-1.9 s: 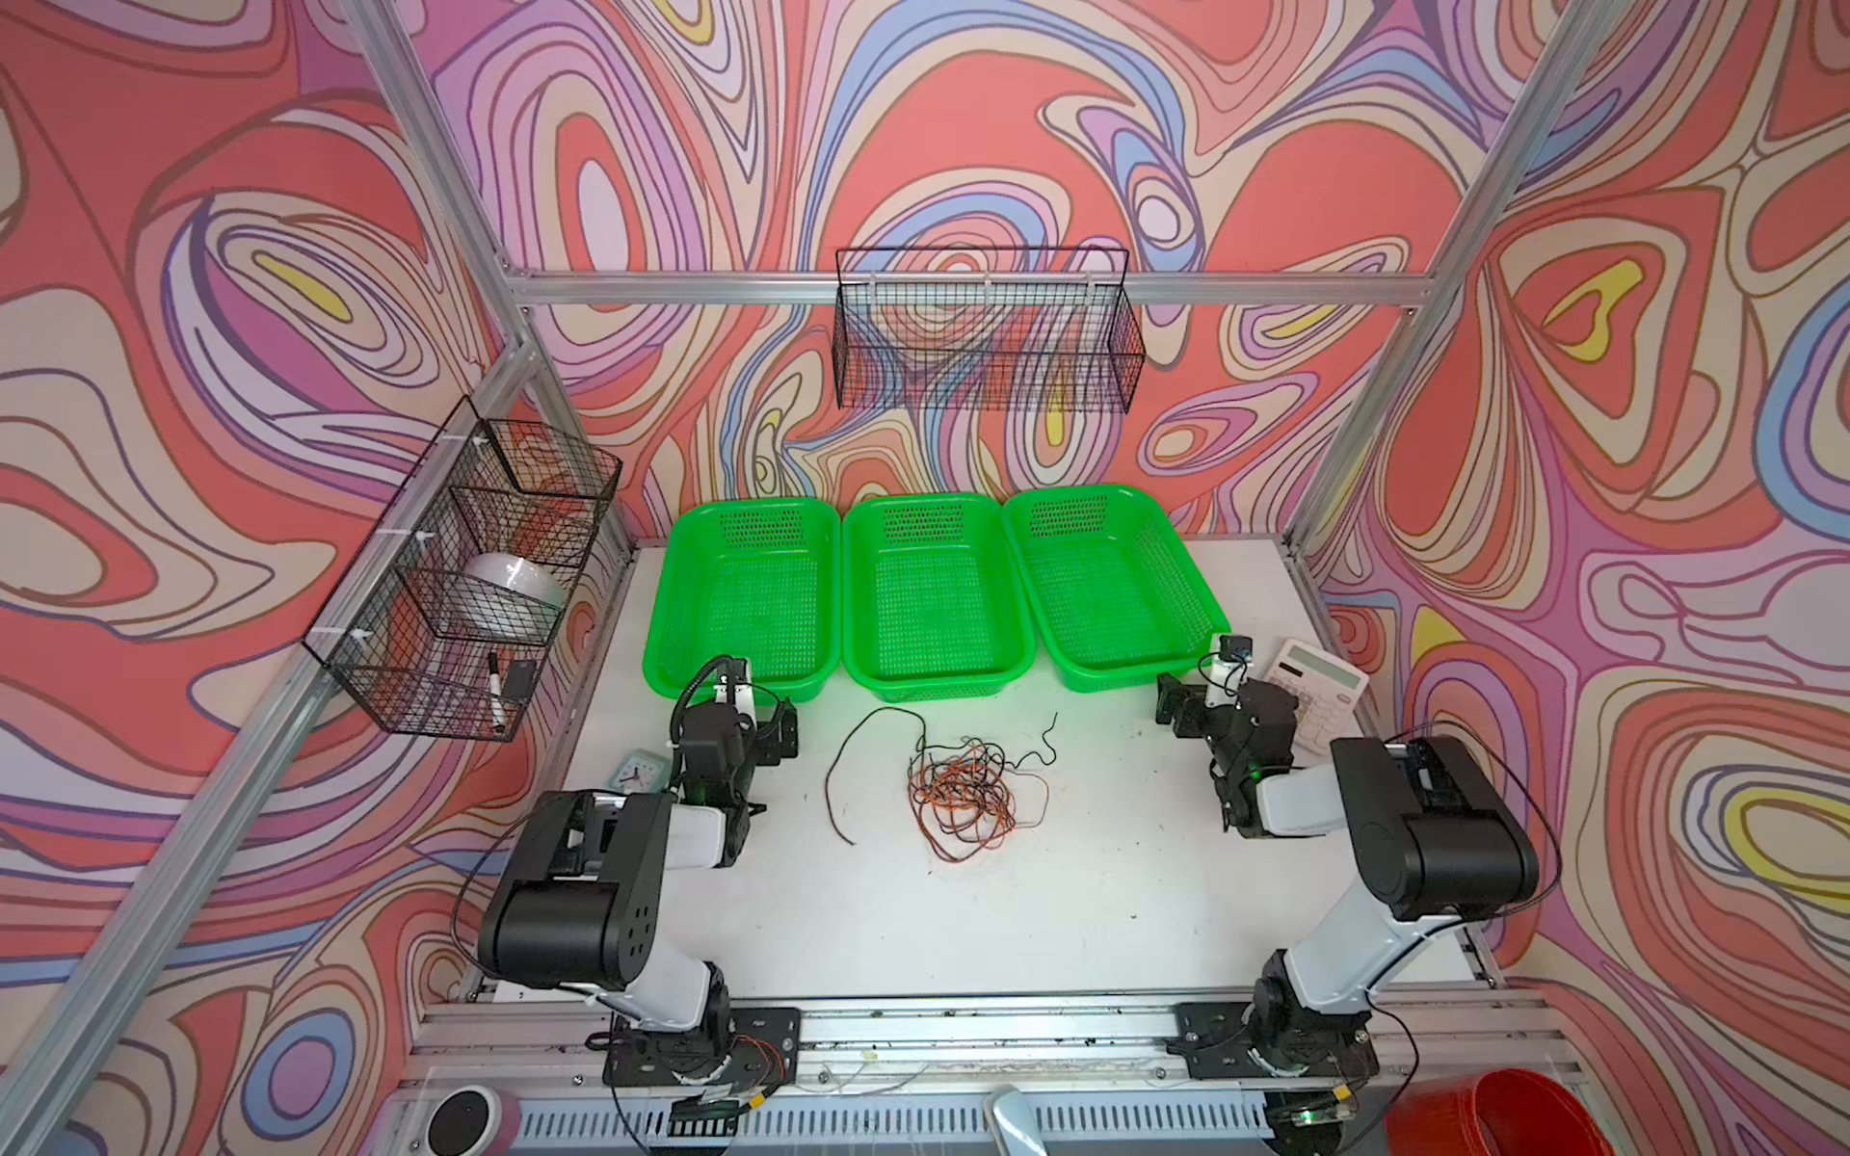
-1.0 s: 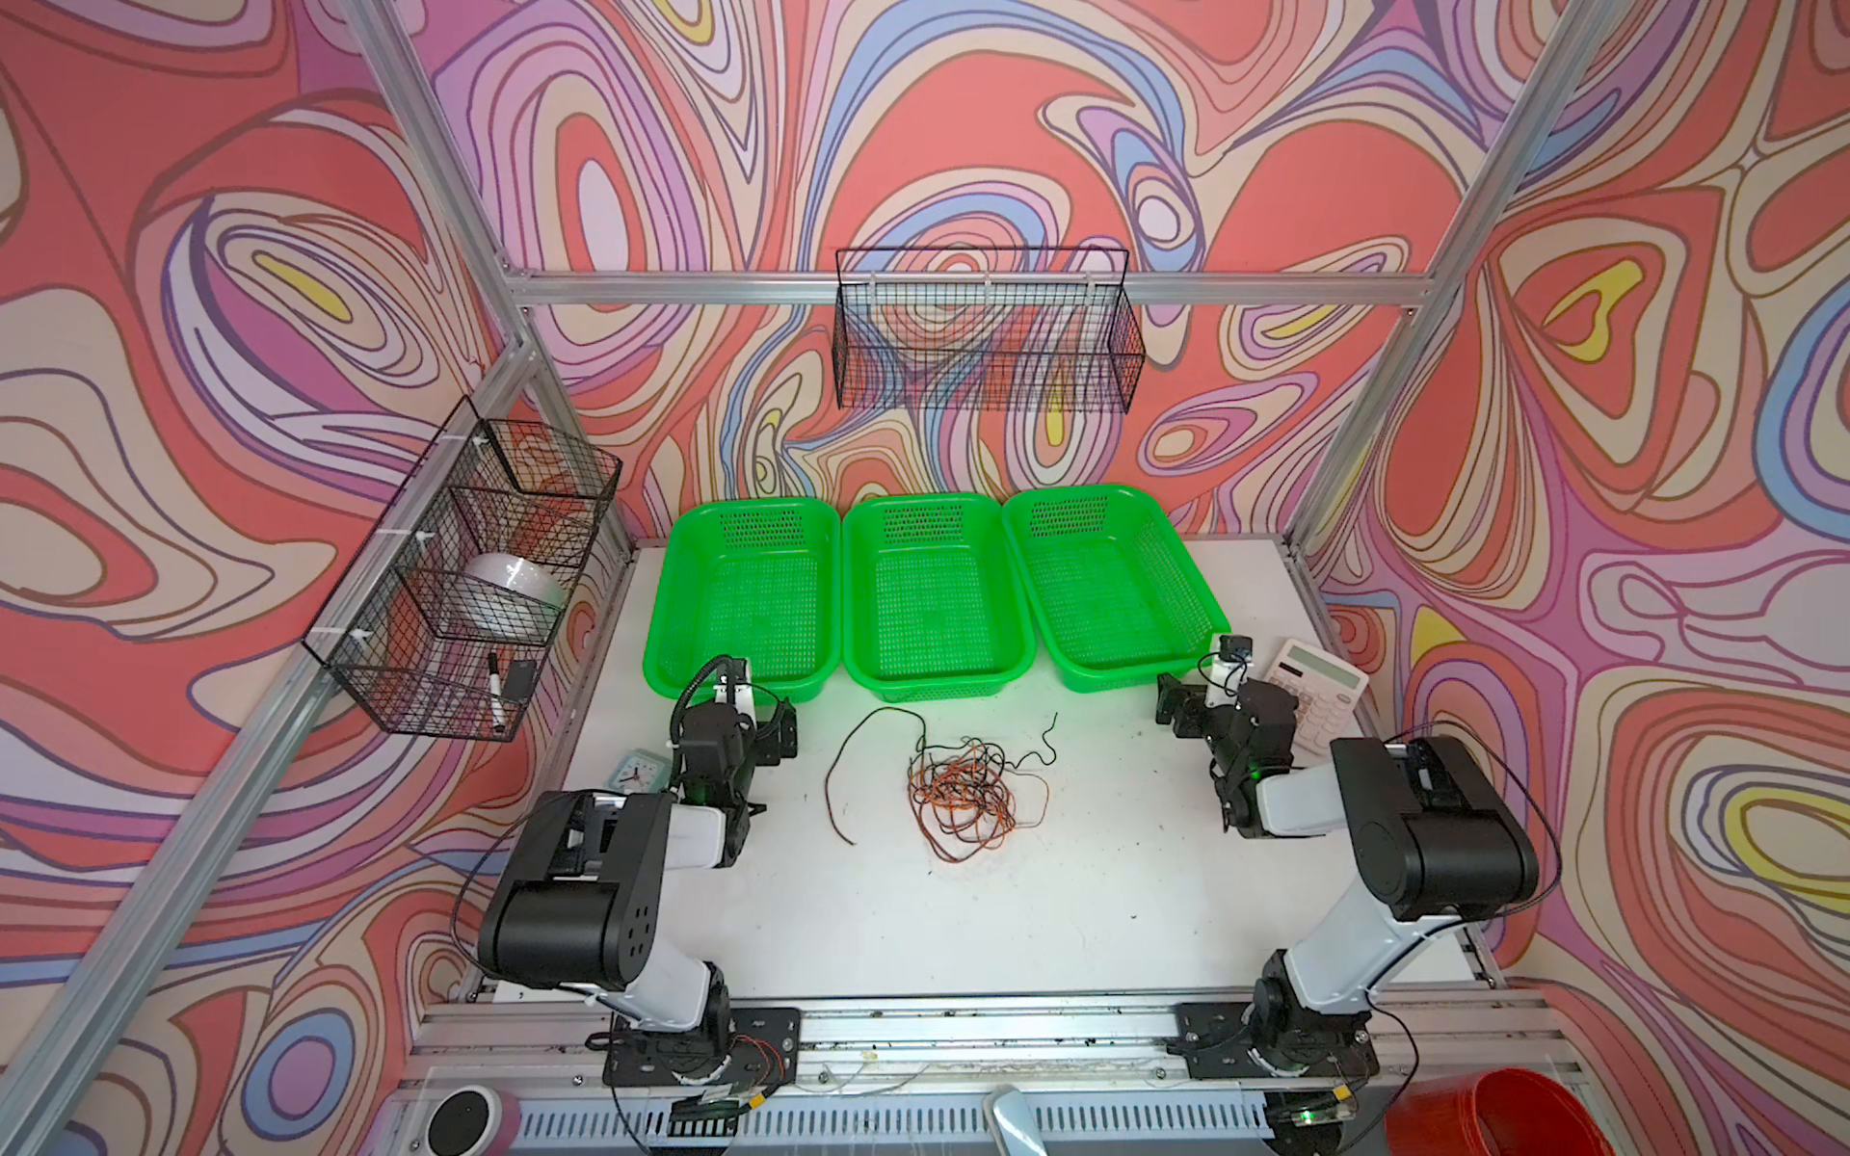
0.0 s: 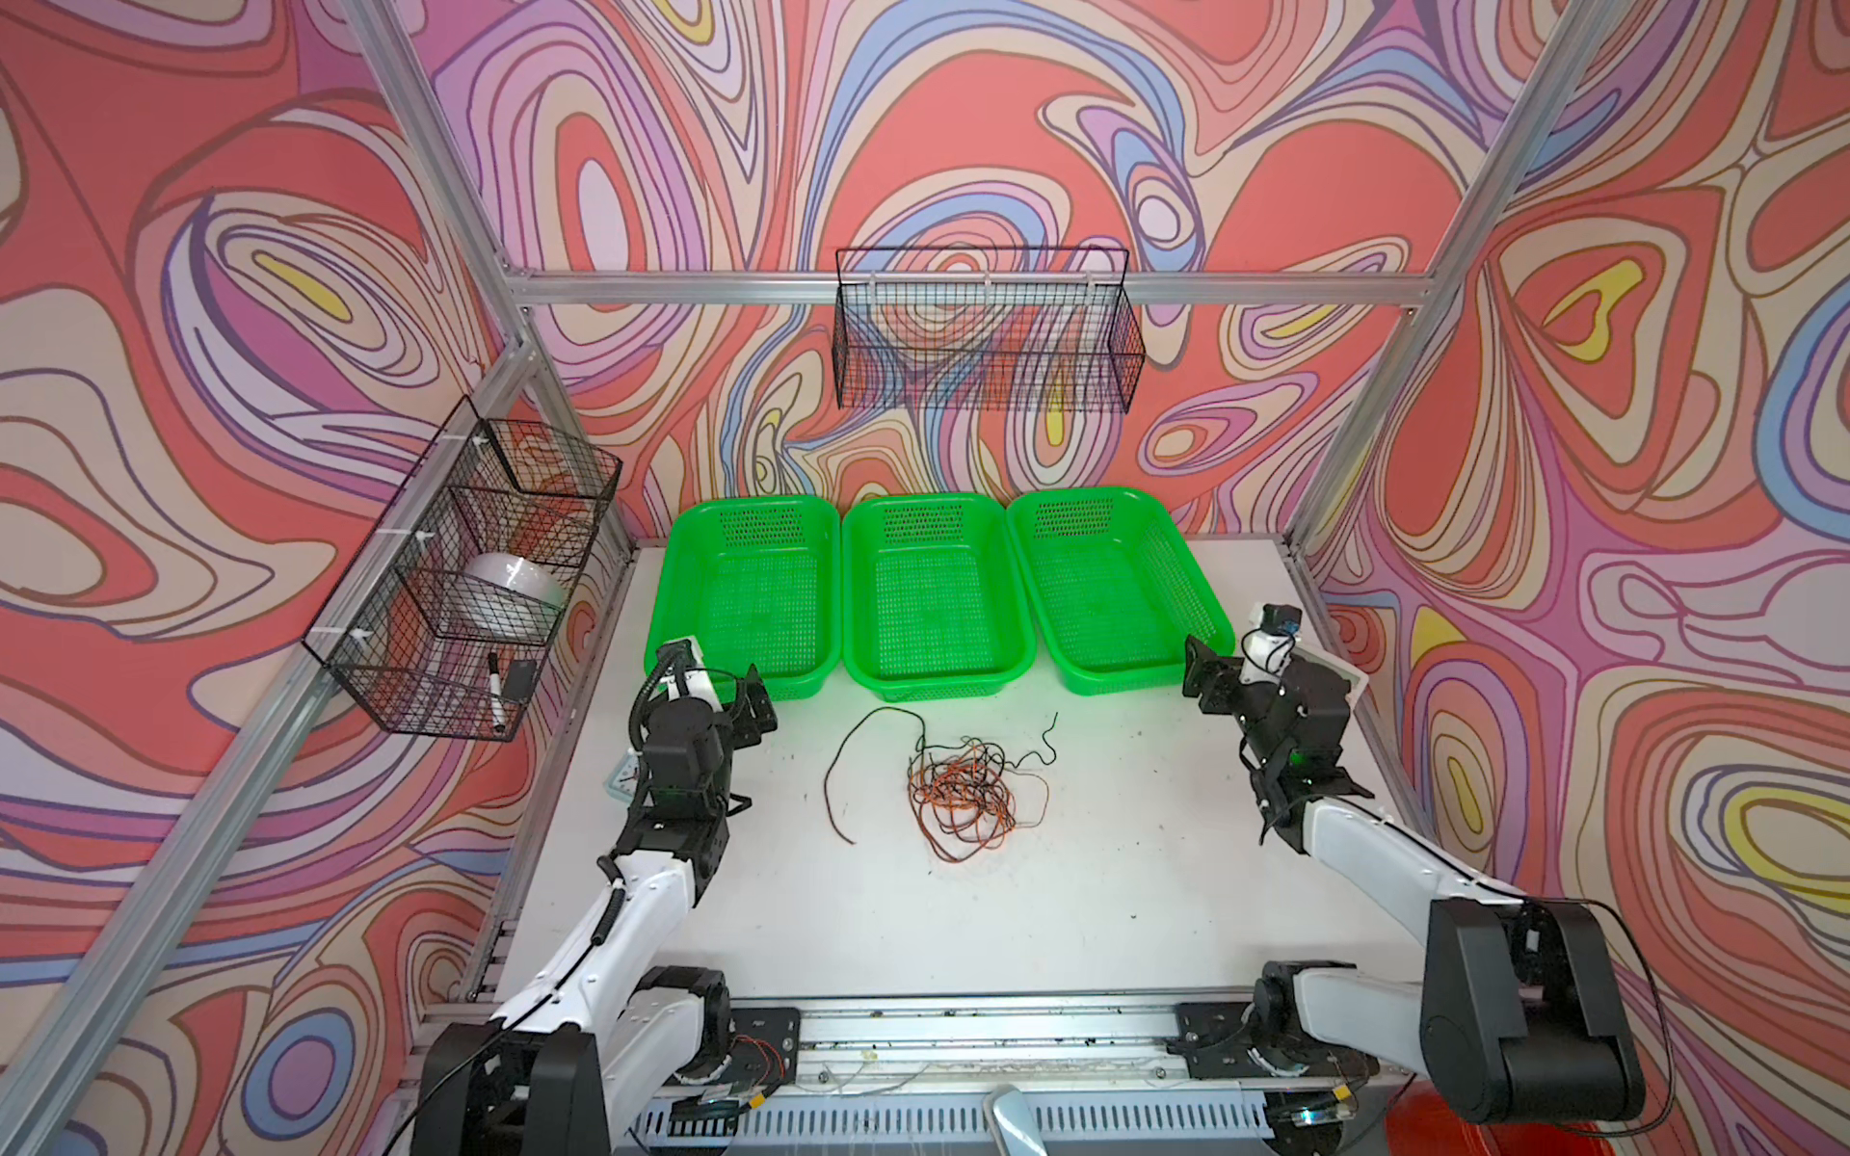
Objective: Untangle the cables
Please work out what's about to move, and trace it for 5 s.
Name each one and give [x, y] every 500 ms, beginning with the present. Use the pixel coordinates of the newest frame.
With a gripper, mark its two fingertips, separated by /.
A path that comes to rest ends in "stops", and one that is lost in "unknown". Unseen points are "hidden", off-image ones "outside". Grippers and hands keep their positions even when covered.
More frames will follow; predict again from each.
orange cable: [968, 803] [968, 803] [968, 803] [968, 803] [970, 805] [986, 821] [994, 831] [994, 831] [994, 829] [994, 827] [983, 812]
robot's left gripper: [679, 686]/[752, 669] [765, 706]/[824, 704] [783, 738]/[841, 736] [775, 742]/[834, 737] [776, 744]/[836, 738] [784, 758]/[846, 755] [827, 747]/[888, 765] [864, 694]/[914, 739] [872, 697]/[906, 752] [920, 720]/[921, 722] [950, 701]/[951, 703]
robot's right gripper: [1187, 640]/[1249, 642] [1038, 683]/[1080, 667] [910, 729]/[942, 705] [901, 752]/[929, 737] [914, 749]/[928, 744] [937, 758]/[937, 758] [935, 760]/[935, 759] [931, 762]/[932, 762] [935, 762]/[936, 761] [944, 765]/[952, 753] [946, 756]/[976, 723]

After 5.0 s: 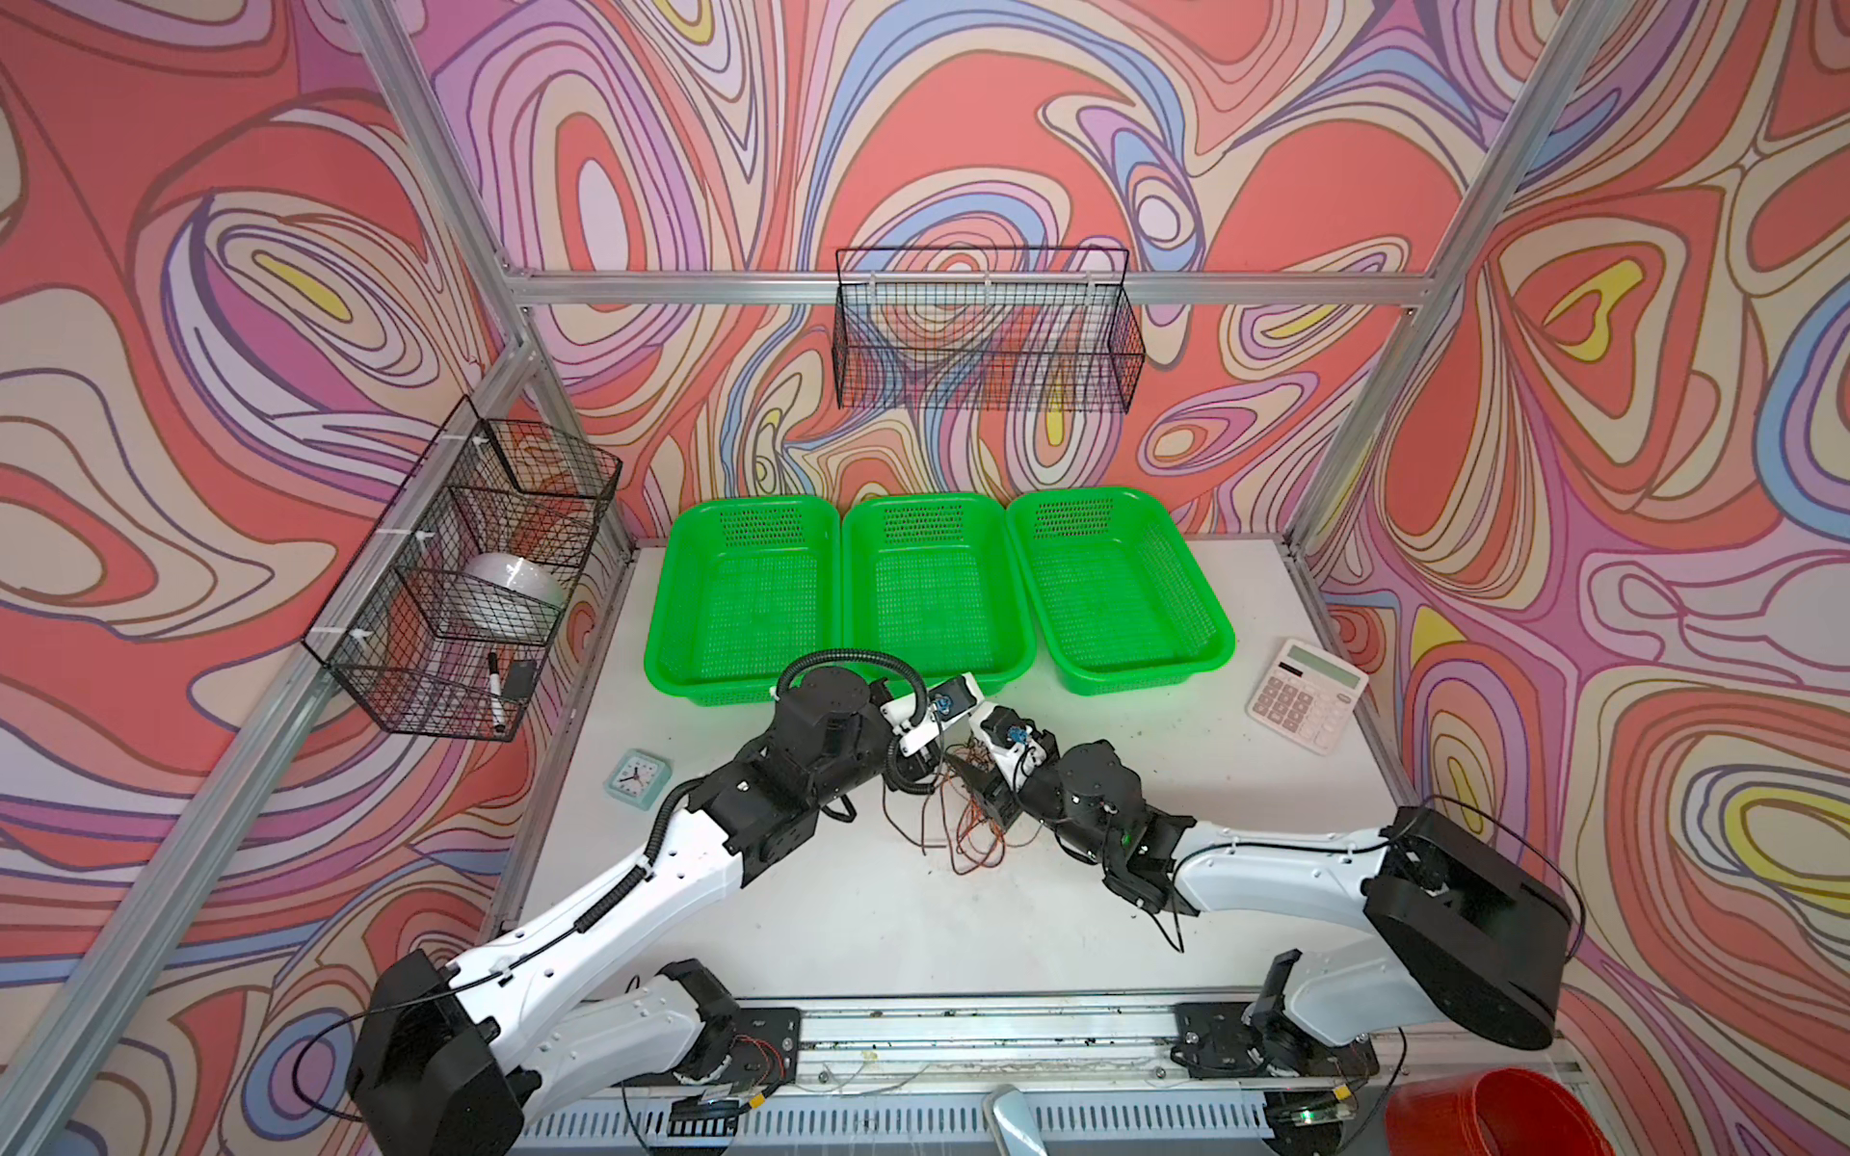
red cable: [945, 795] [959, 758] [971, 716] [969, 671] [966, 656] [968, 668] [959, 700] [955, 740] [956, 764] [962, 759] [971, 734]
orange cable: [983, 812] [981, 789] [982, 788] [981, 797] [982, 801] [991, 806] [1019, 802] [1024, 801] [1021, 801] [1012, 786] [1008, 770]
black cable: [991, 795] [998, 783] [999, 790] [994, 793] [995, 798] [1000, 801] [1028, 796] [1035, 795] [1033, 795] [1027, 787] [1024, 775]
robot's left gripper: [950, 701]/[951, 703] [969, 657]/[970, 659] [987, 608]/[988, 610] [997, 540]/[999, 542] [981, 512]/[982, 514] [973, 532]/[975, 534] [895, 641]/[897, 642] [878, 663]/[920, 700] [939, 643]/[972, 691] [969, 673]/[970, 675] [996, 631]/[997, 633]
robot's right gripper: [946, 756]/[976, 723] [961, 706]/[981, 687] [963, 711]/[967, 708] [979, 740]/[982, 739] [978, 732]/[1010, 715] [994, 696]/[995, 696] [1025, 685]/[1025, 685] [1016, 690]/[1017, 689] [1000, 689]/[1000, 689] [999, 686]/[1000, 686] [1003, 696]/[1019, 690]

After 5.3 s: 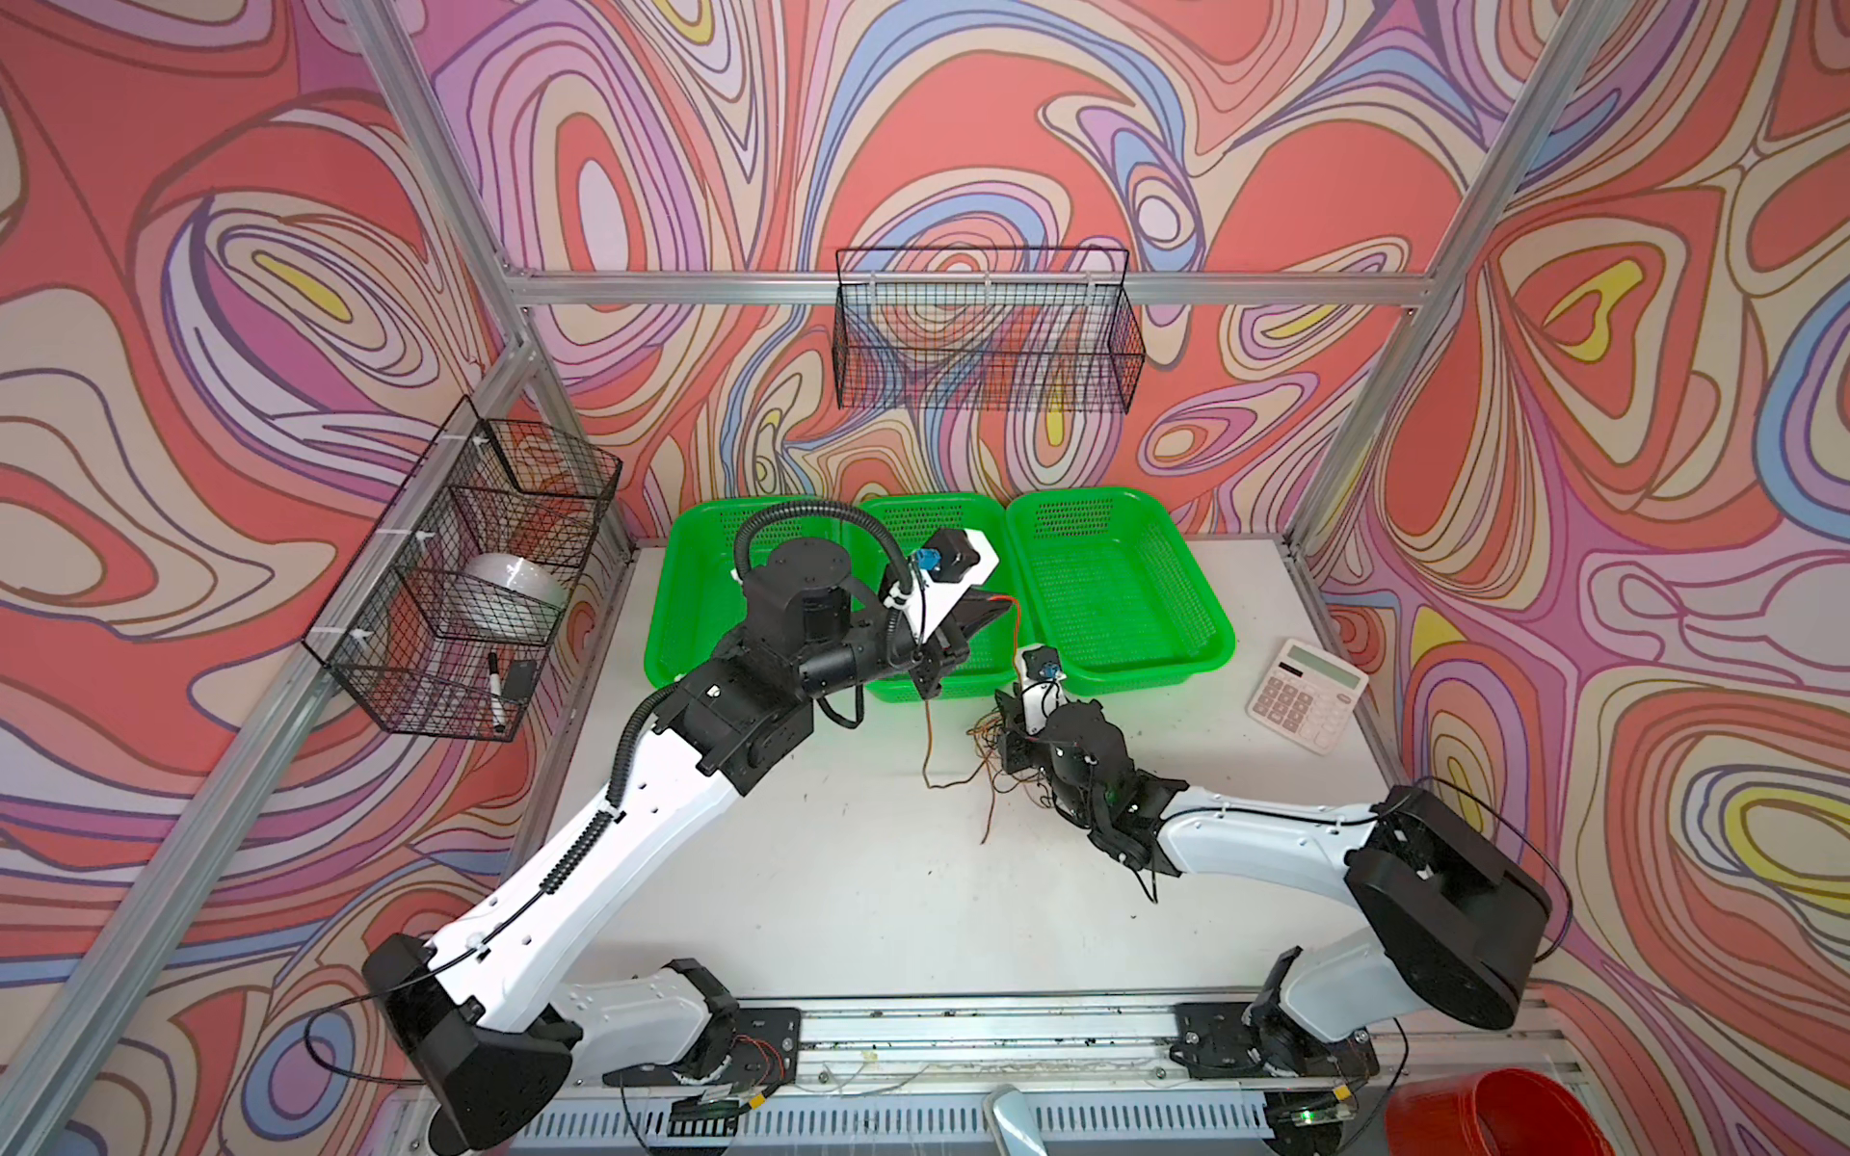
red cable: [980, 708] [987, 677] [991, 670] [983, 677] [974, 687] [974, 714] [977, 746] [984, 769] [993, 771] [1005, 757] [1023, 692]
orange cable: [1012, 763] [1017, 773] [1017, 777] [1023, 775] [1031, 772] [1052, 769] [1052, 768] [1048, 773] stops
black cable: [1026, 766] [1029, 768] [1031, 773] [1037, 773] [1046, 772] [1066, 770] [1067, 769] [1065, 769] [1069, 771] [1069, 773] [1056, 781]
robot's left gripper: [1006, 602]/[1007, 604] [1007, 558]/[1008, 560] [1008, 531]/[1009, 533] [1009, 544]/[1010, 546] [937, 627]/[940, 629] [918, 634]/[969, 699] [888, 617]/[944, 682] [986, 625]/[1012, 679] [1034, 656]/[1034, 658] [1056, 626]/[1057, 628] [1058, 528]/[1060, 531]
robot's right gripper: [998, 693]/[1012, 688] [1018, 703]/[1033, 701] [1027, 711]/[1065, 701] [1033, 690]/[1048, 683] [1047, 669]/[1048, 669] [1042, 663]/[1042, 663] [1058, 656]/[1058, 656] [1044, 675]/[1044, 675] [1045, 682]/[1046, 681] [1047, 682]/[1057, 679] [1055, 710]/[1064, 709]

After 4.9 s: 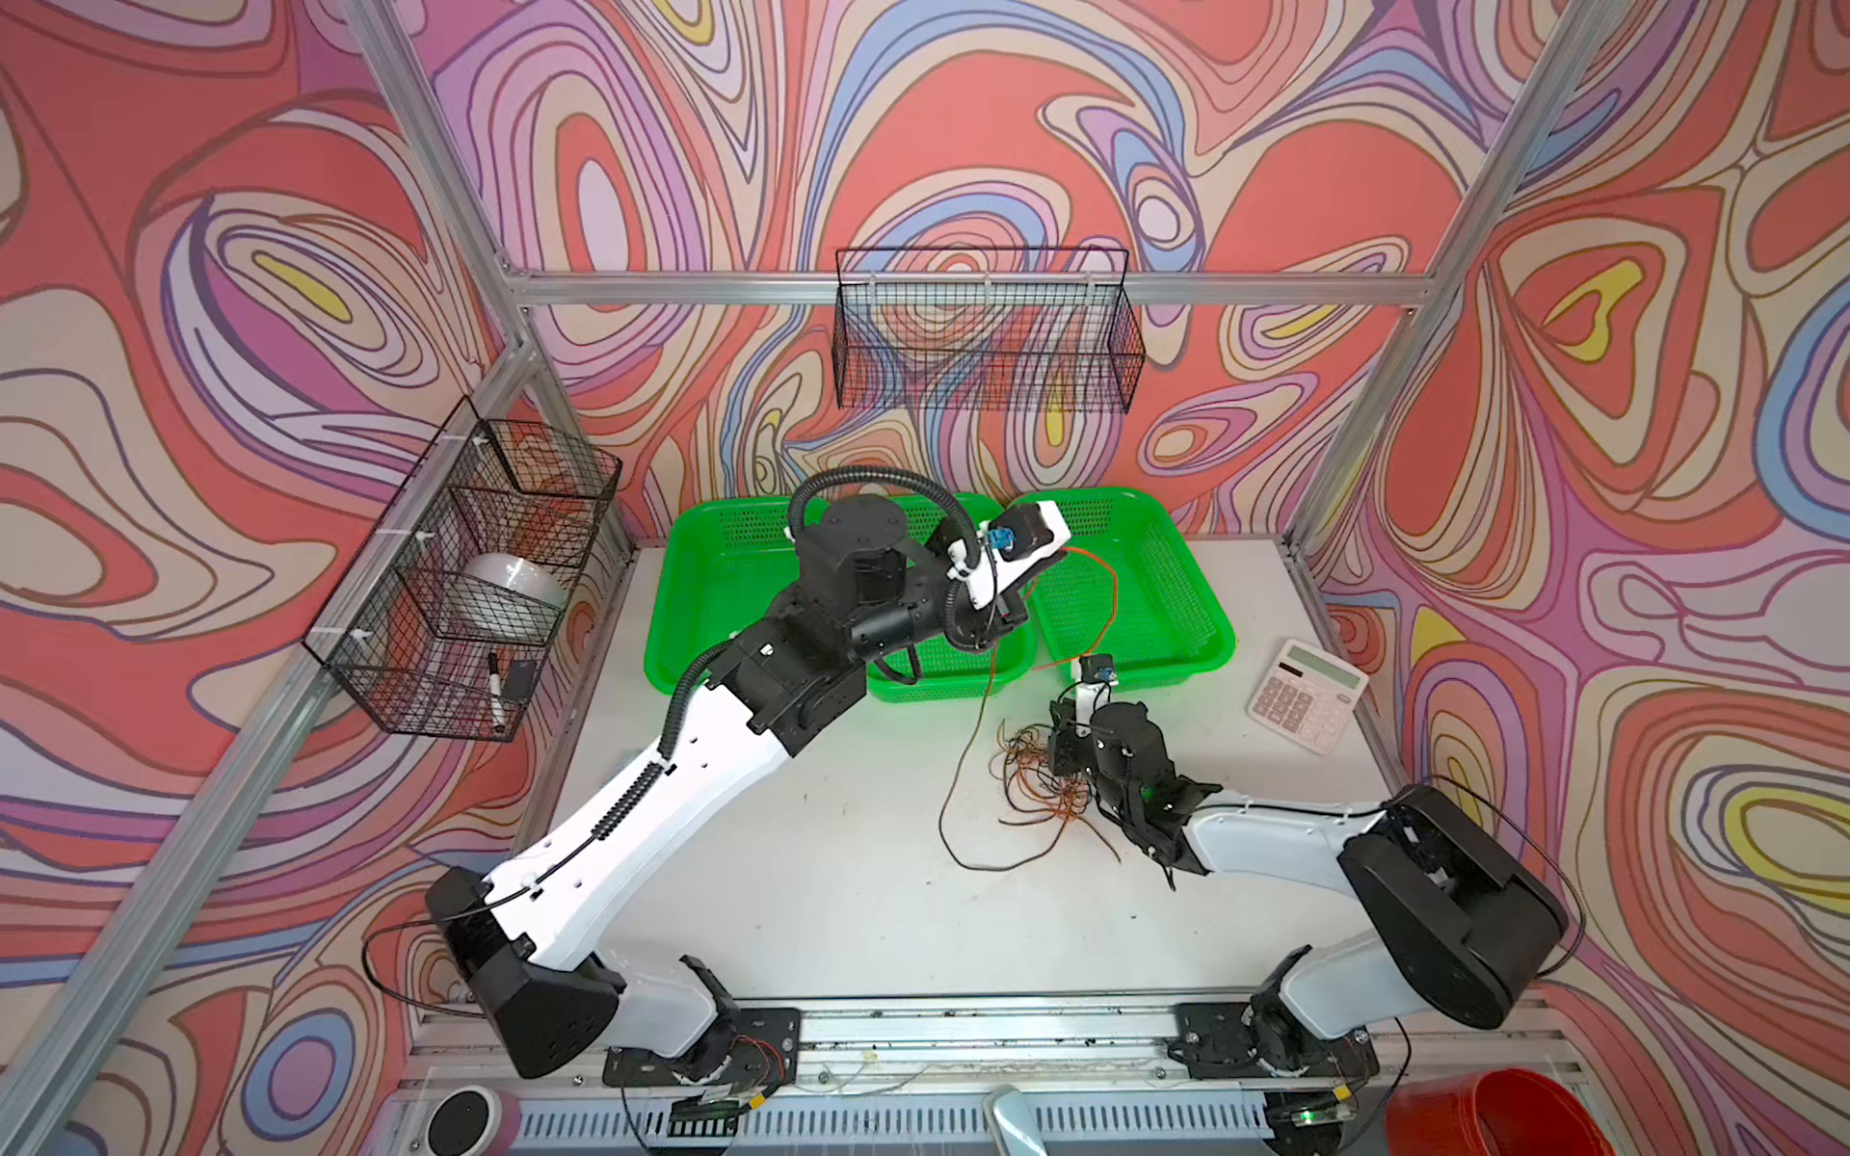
red cable: [1023, 696] [1022, 672] [1019, 650] [1004, 635] [957, 626] [949, 641] [953, 655] [947, 666] [936, 673] [955, 659] [966, 635]
orange cable: [1052, 783] [1057, 791] [1057, 798] [1039, 800] [1027, 799] [1017, 795] [1016, 783] [1009, 776] [1000, 775] [995, 775] [983, 777]
black cable: [1055, 780] [1060, 785] [1061, 790] [1052, 792] [1052, 792] [1054, 790] [1052, 787] [1042, 788] [1029, 792] [1013, 792] [997, 793]
robot's left gripper: [1060, 551]/[1062, 554] [1036, 505]/[1038, 507] [1030, 492]/[1032, 494] [1029, 492]/[1030, 494] [949, 499]/[951, 501] [894, 533]/[908, 545] [856, 574]/[922, 635] [905, 628]/[958, 683] [952, 624]/[953, 625] [955, 582]/[956, 583] [987, 574]/[987, 576]
robot's right gripper: [1052, 704]/[1061, 702] [1052, 698]/[1079, 690] [953, 776]/[971, 752] [898, 785]/[900, 781] [890, 719]/[891, 719] [904, 665]/[904, 664] [925, 628]/[925, 628] [914, 618]/[914, 618] [914, 628]/[924, 615] [986, 695]/[1012, 670] [965, 740]/[984, 726]

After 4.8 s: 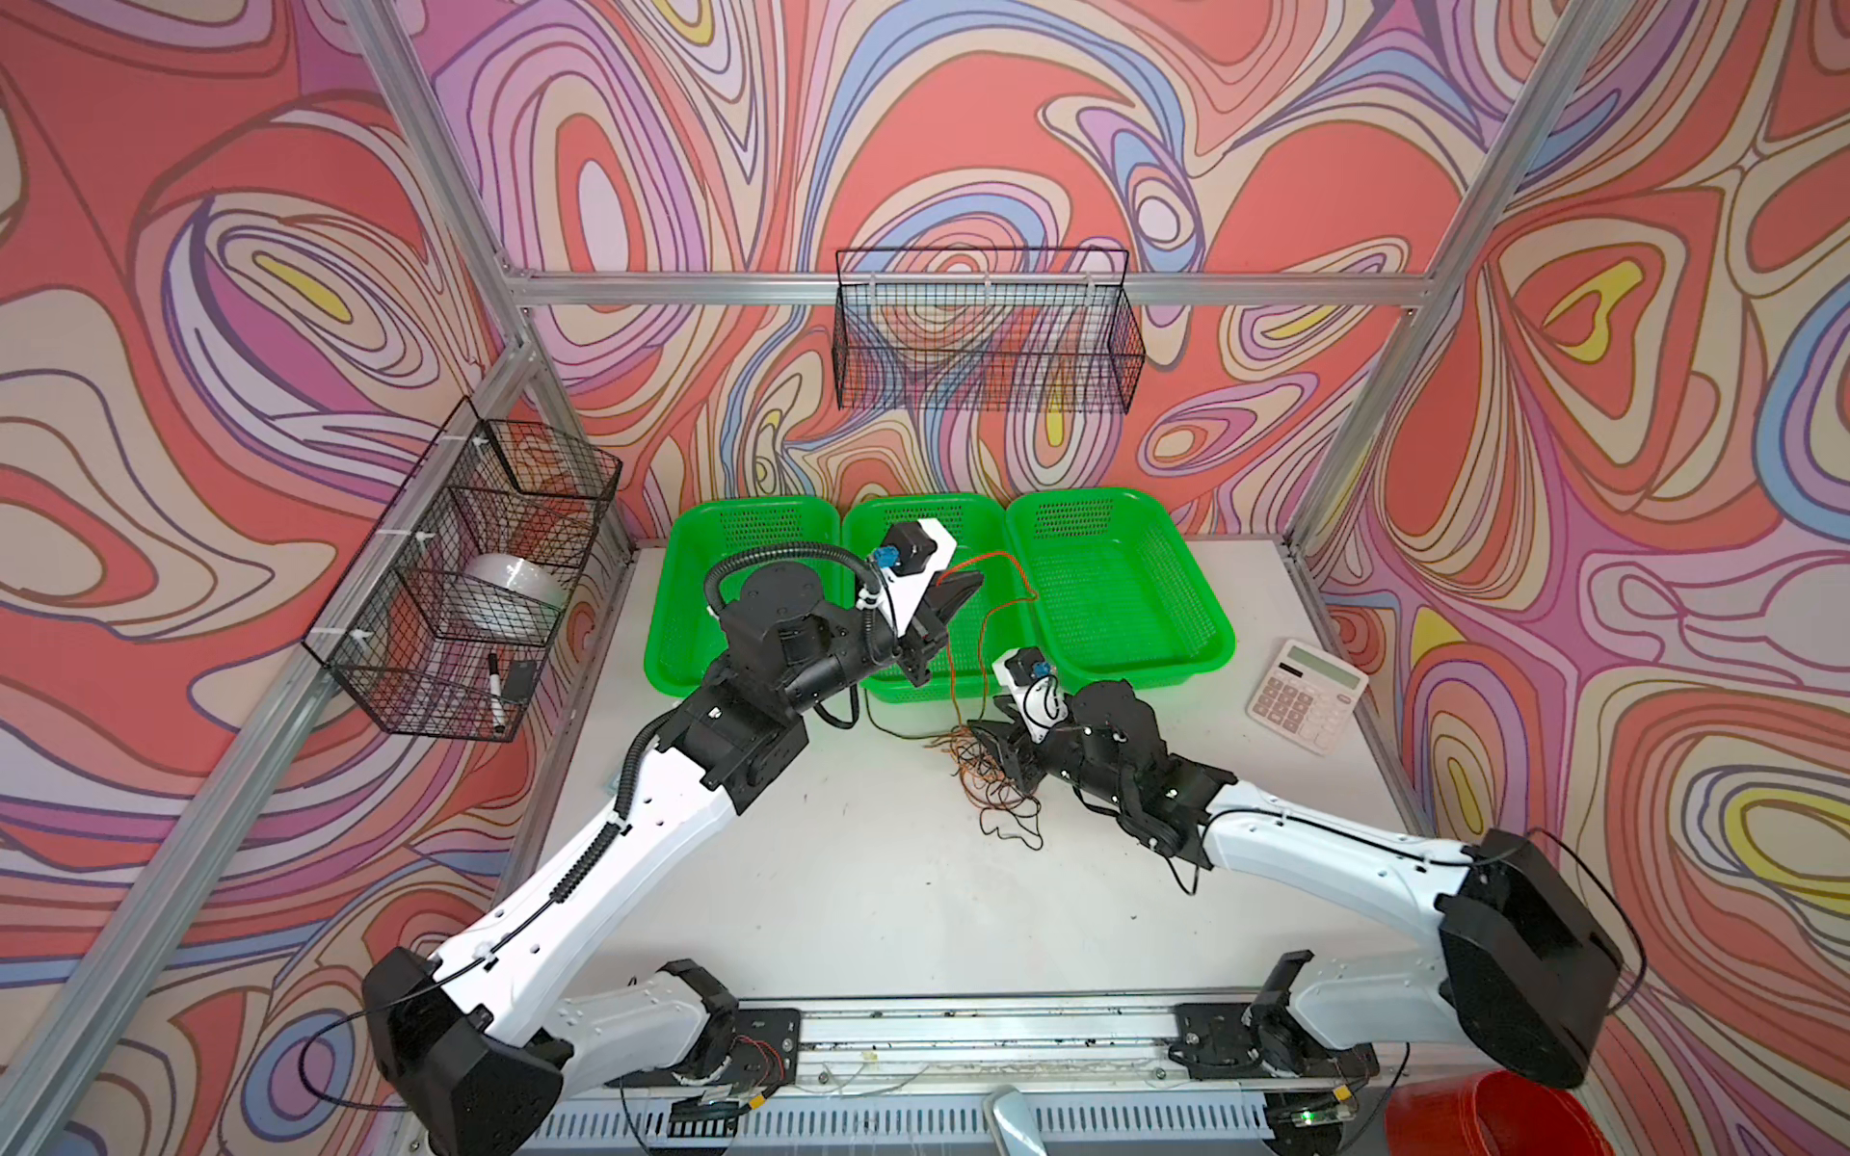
red cable: [966, 650] [966, 612] [975, 548] [986, 493] [995, 447] [1002, 419] [991, 445] [968, 460] [911, 480] [944, 535] [949, 584]
robot's left gripper: [978, 576]/[980, 577] [982, 527]/[984, 529] [986, 397]/[987, 398] [982, 359]/[984, 361] [992, 301]/[994, 303] [949, 244]/[951, 245] [909, 234]/[911, 236] [867, 214]/[868, 215] [854, 237]/[856, 238] [942, 372]/[943, 373] [941, 496]/[942, 496]
robot's right gripper: [970, 723]/[993, 702] [971, 759]/[985, 751] [988, 740]/[1013, 724] [926, 672]/[949, 649] [984, 627]/[1026, 611] [1046, 649]/[1103, 635] [1071, 680]/[1129, 669] [1066, 694]/[1122, 682] [1060, 693]/[1116, 681] [1058, 694]/[1112, 684] [1074, 719]/[1125, 710]

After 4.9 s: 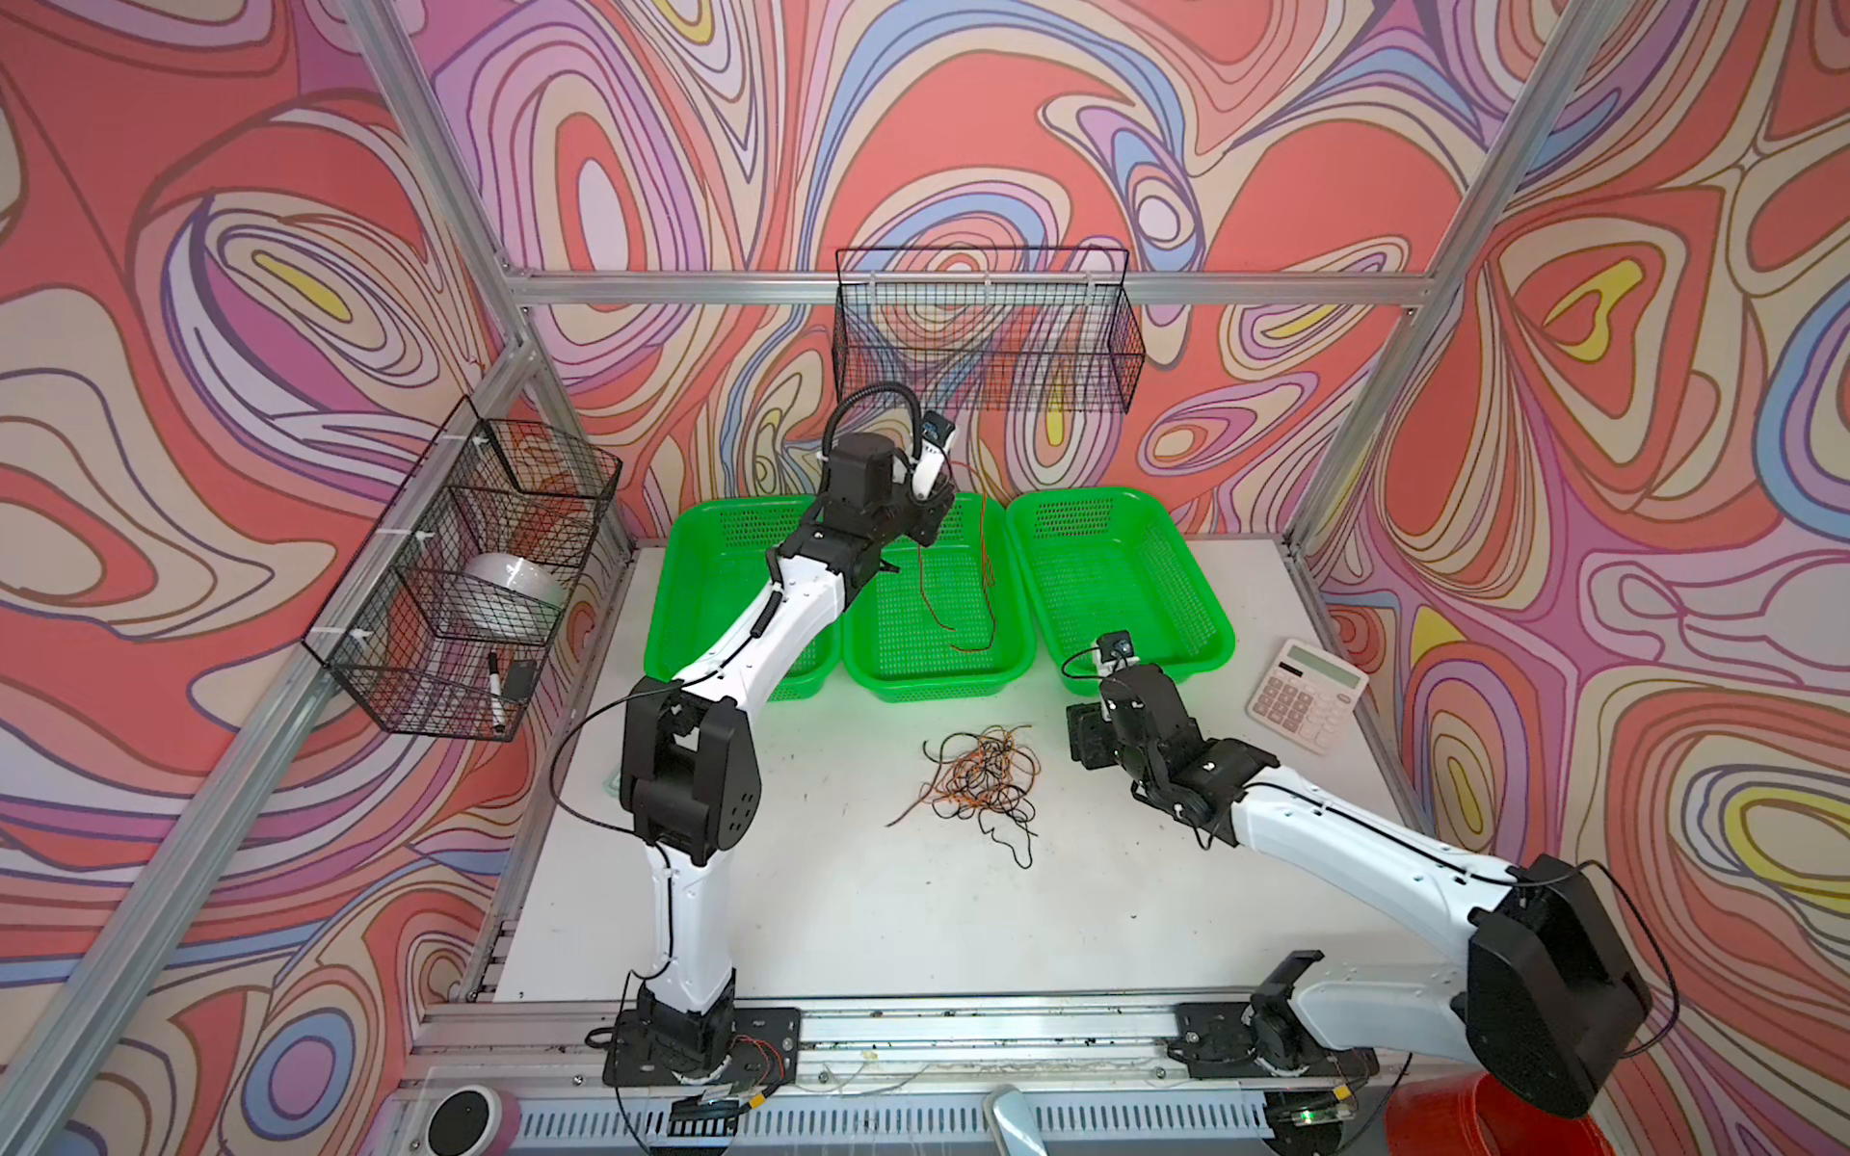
red cable: [951, 581] [941, 599] [933, 614] [929, 618] [916, 616] [925, 601] stops
robot's left gripper: [943, 475]/[944, 476] [890, 556]/[945, 579] [879, 538]/[921, 559] [907, 569]/[948, 592] [811, 511]/[873, 529] [765, 575]/[812, 588] [800, 669]/[834, 681] [871, 744]/[901, 768] [940, 752]/[957, 782] [963, 739]/[968, 749] [966, 736]/[967, 738]
robot's right gripper: [1069, 711]/[1121, 701] [1078, 735]/[1127, 727] [1054, 747]/[1099, 738] [1041, 742]/[1083, 733] [910, 667]/[945, 643] [904, 612]/[904, 612] [937, 613]/[954, 609] [940, 572]/[984, 560] [1009, 639]/[1057, 624] [1042, 706]/[1090, 692] [1028, 715]/[1072, 699]

